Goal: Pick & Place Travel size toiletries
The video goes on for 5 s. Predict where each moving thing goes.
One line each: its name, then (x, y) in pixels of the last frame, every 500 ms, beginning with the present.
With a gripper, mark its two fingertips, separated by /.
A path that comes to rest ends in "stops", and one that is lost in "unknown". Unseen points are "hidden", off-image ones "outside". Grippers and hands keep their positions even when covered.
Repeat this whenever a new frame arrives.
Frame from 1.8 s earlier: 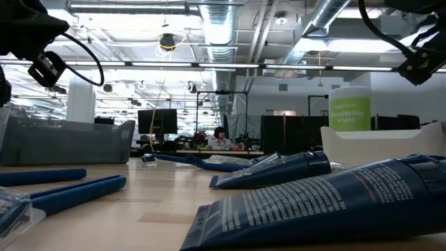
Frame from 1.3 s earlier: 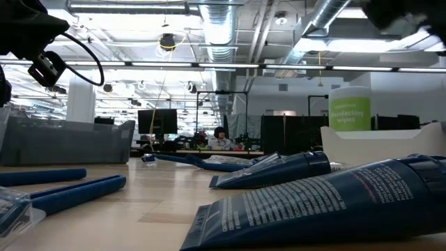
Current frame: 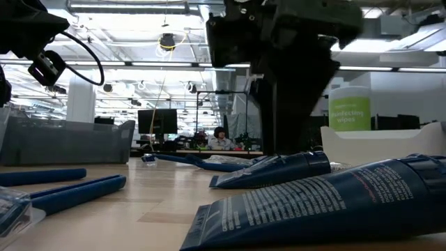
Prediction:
dark blue tube: (275, 172) (275, 172) (279, 162) (240, 91) (282, 110) (305, 150) (307, 167) (309, 166) (314, 164) (290, 117) (272, 82)
oval item in clear plastic bag: (296, 169) (296, 169) (287, 167) (267, 142) (295, 150) (316, 166) (321, 169) (321, 170) (323, 170) (326, 171) (328, 171)
robot's right gripper: (276, 150)/(267, 154) (300, 204)/(286, 196) (278, 172)/(275, 171) (242, 100)/(242, 104) (276, 116)/(273, 119) (316, 160)/(307, 160) (276, 148)/(263, 152) (271, 181)/(260, 177) (273, 181)/(269, 178) (241, 149)/(241, 149) (283, 61)/(283, 61)

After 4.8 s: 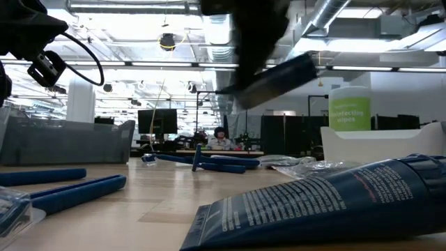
dark blue tube: (328, 205) (328, 205) (328, 205) (328, 205) (328, 205) (328, 205) (328, 205) (328, 205) (283, 203) (261, 206) (258, 206)
robot's right gripper: (238, 87)/(238, 87) (396, 53)/(396, 53) outside outside (439, 86)/(432, 103) (434, 33)/(364, 83) (419, 108)/(328, 134) outside/(352, 207) (395, 239)/(359, 220) (389, 206)/(381, 204) (408, 148)/(301, 138)

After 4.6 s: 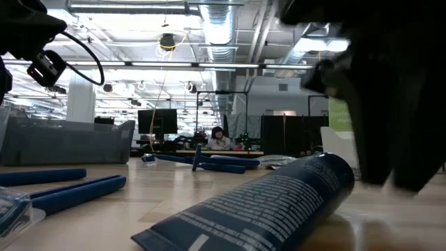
dark blue tube: (258, 206) (258, 206) (258, 206) (255, 207) (268, 188) (309, 140) (360, 66) (413, 29) (438, 47) hidden hidden
robot's right gripper: (395, 189)/(372, 185) (386, 144)/(283, 134) (356, 176)/(261, 157) (344, 218)/(258, 189) (311, 209)/(280, 199) (334, 190)/(313, 187) (389, 52)/(372, 64) outside outside outside outside

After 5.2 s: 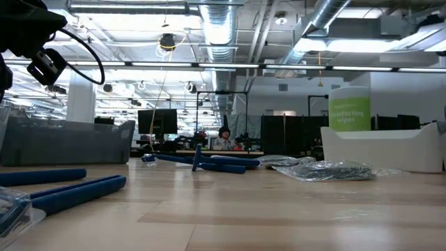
robot's right gripper: outside outside outside outside outside outside outside outside outside outside (378, 64)/(378, 64)

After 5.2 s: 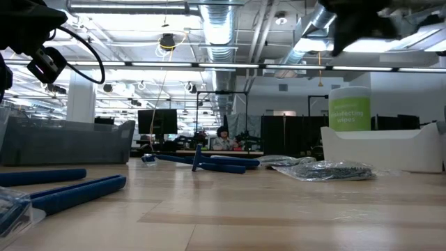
oval item in clear plastic bag: (328, 171) (328, 171) (328, 171) (328, 171) (331, 170) (335, 170) (332, 156) (306, 103) (330, 72) (361, 92) hidden
robot's left gripper: (66, 19)/(66, 18) (66, 18)/(66, 18) (67, 10)/(66, 10) stops
robot's right gripper: (332, 56)/(333, 57) (267, 4)/(271, 14) (284, 19)/(288, 33) (319, 96)/(315, 106) (341, 169)/(331, 165) (338, 172)/(333, 171) (329, 156)/(329, 156) (307, 106)/(307, 106) (331, 68)/(332, 68) (368, 85)/(368, 85) (381, 107)/(381, 107)

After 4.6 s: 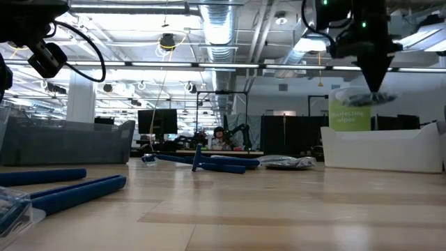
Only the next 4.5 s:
oval item in clear plastic bag: (288, 163) (288, 163) (288, 163) (288, 163) (288, 163) (288, 163) (287, 155) (281, 117) (330, 102) (365, 109)
robot's right gripper: (371, 93)/(371, 93) (379, 107)/(379, 107) (343, 92)/(354, 93) (295, 96)/(303, 102) (306, 141)/(297, 138) (301, 166)/(292, 160) (298, 162)/(298, 162) (287, 112)/(287, 112) (323, 86)/(323, 86) (368, 99)/(368, 99)

